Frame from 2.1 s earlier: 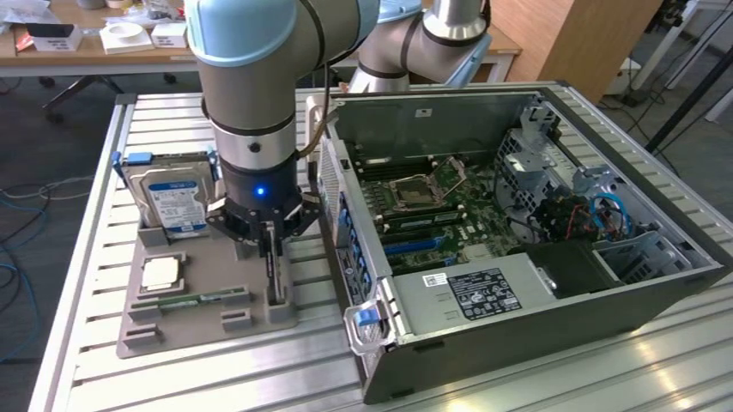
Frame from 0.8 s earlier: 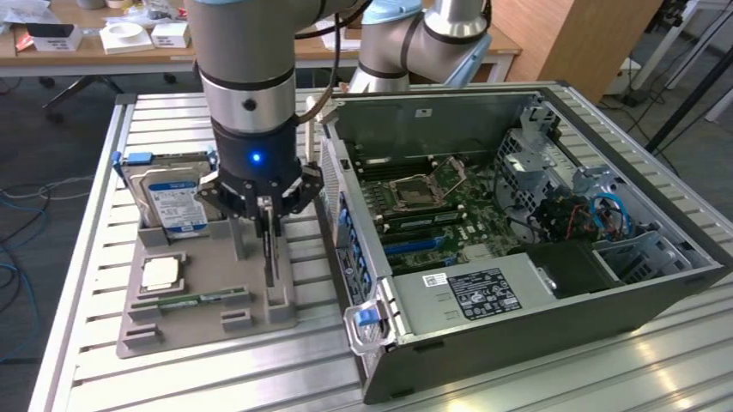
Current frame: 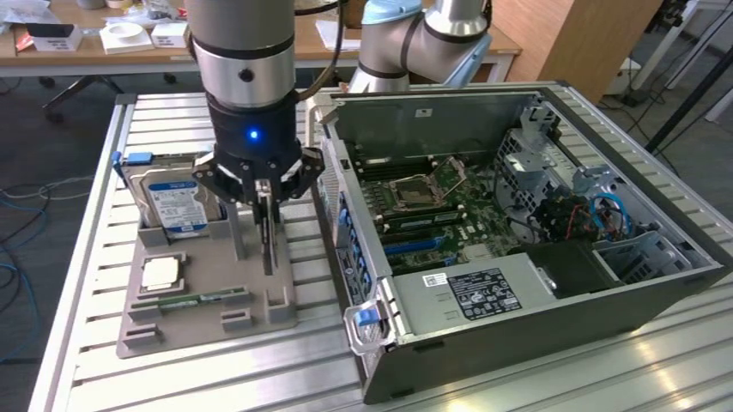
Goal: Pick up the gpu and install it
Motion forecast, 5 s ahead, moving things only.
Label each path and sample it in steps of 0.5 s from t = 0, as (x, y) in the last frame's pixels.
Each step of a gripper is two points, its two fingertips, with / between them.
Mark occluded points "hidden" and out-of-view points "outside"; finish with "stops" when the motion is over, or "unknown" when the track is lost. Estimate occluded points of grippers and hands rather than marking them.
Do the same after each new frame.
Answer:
graphics card with black fan: (267, 220) (266, 211) (265, 200) (264, 189) (263, 177) (262, 167) (261, 158) (260, 148) (259, 138) (259, 130) (267, 130)
gripper: (276, 218)/(262, 219) (274, 207)/(260, 208) (273, 197)/(259, 198) (272, 187)/(257, 188) (271, 175)/(256, 176) (270, 164)/(254, 165) (269, 152)/(253, 153) (268, 140)/(251, 141) (267, 129)/(250, 129) (267, 124)/(249, 124) (270, 123)/(252, 124)

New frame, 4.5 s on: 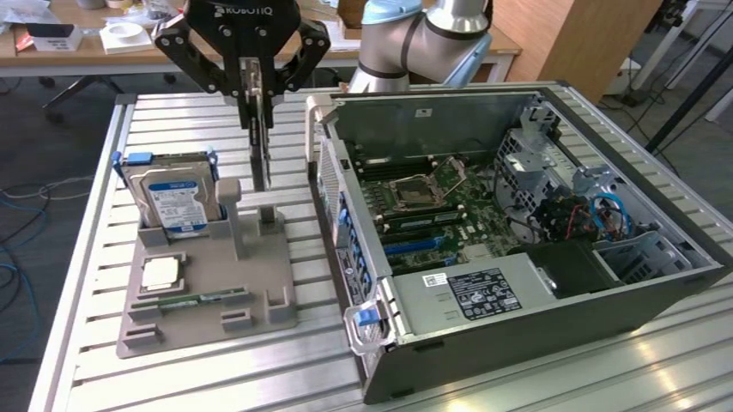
graphics card with black fan: (259, 130) (267, 130) (280, 129) (302, 127) (323, 125) (346, 124) (367, 122) (387, 121) (406, 120) (425, 119) (441, 118)
gripper: (267, 124)/(249, 124) (270, 123)/(252, 124) (285, 122)/(268, 123) (305, 121)/(289, 121) (327, 119)/(311, 120) (347, 118)/(332, 118) (368, 117)/(352, 117) (387, 115)/(372, 116) (406, 114)/(392, 114) (425, 113)/(411, 113) (442, 112)/(428, 112)

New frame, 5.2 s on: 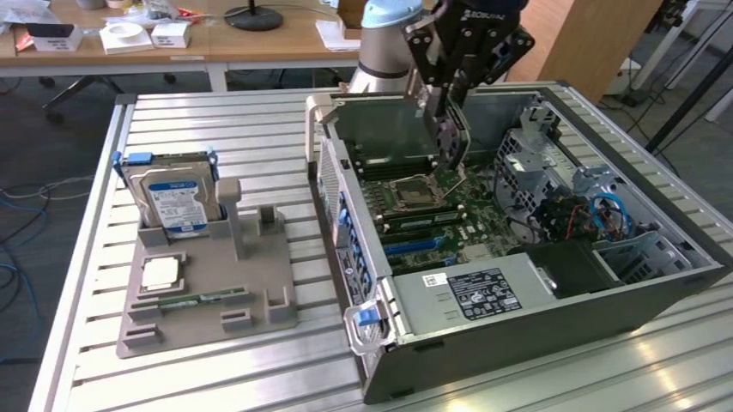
graphics card with black fan: (448, 118) (463, 117) (473, 117) (477, 117) (481, 117) (484, 117) stops
gripper: (448, 111)/(435, 112) (464, 110)/(451, 111) (478, 109)/(465, 110) (488, 109)/(475, 109) (489, 109)/(476, 109) (487, 113)/(474, 113) (489, 115)/(476, 116) (496, 116)/(484, 117) stops

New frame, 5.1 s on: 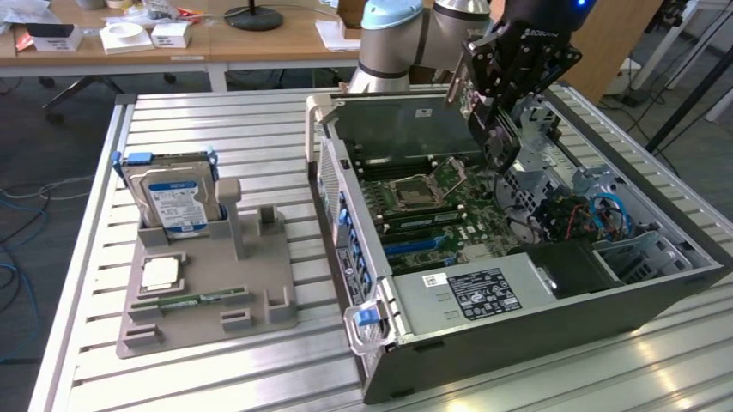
graphics card with black fan: (487, 120) (486, 119) (485, 119) (484, 119) (481, 119) (478, 119) (476, 120) (474, 121) (472, 122) stops
gripper: (496, 118)/(484, 119) (495, 118)/(483, 119) (494, 118)/(483, 120) (492, 119)/(481, 121) (490, 119)/(481, 122) (489, 120)/(480, 124) (487, 121)/(479, 125) (486, 122)/(479, 126) stops

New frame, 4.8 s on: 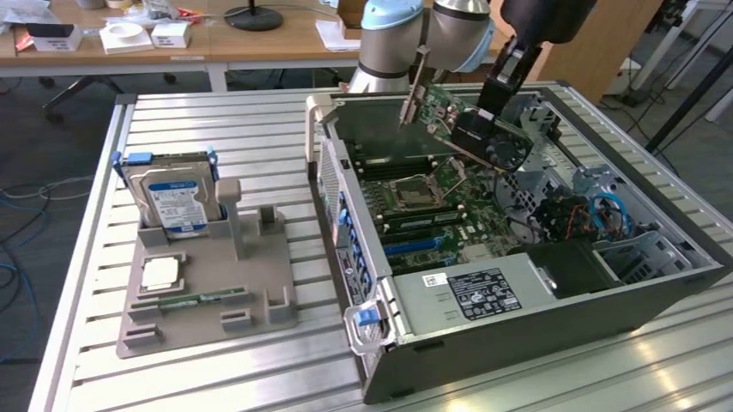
graphics card with black fan: (468, 125) (466, 127) (465, 129) (463, 132) (462, 134) (461, 137) (460, 139) (459, 142) (459, 144) stops
gripper: (482, 124)/(478, 131) (481, 126)/(478, 132) (480, 127)/(478, 134) (479, 129)/(478, 136) (477, 130)/(478, 138) (477, 132)/(478, 140) (476, 134)/(479, 142) (475, 136)/(479, 144) (474, 137)/(480, 146) stops

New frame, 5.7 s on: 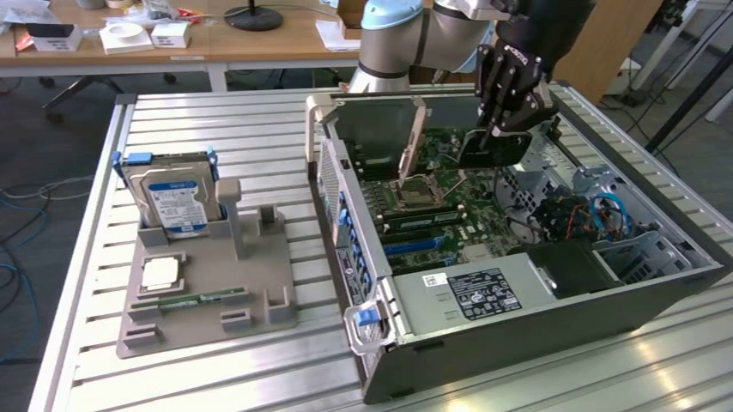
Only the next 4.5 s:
graphics card with black fan: (464, 150) (463, 153) (462, 155) (460, 159) (458, 162) (455, 164) (454, 167) (452, 169) stops
gripper: (480, 139)/(486, 147) (479, 140)/(485, 149) (477, 144)/(483, 153) (475, 148)/(481, 157) (473, 151)/(478, 160) (471, 154)/(476, 163) (469, 157)/(475, 166) (468, 160)/(473, 168) stops

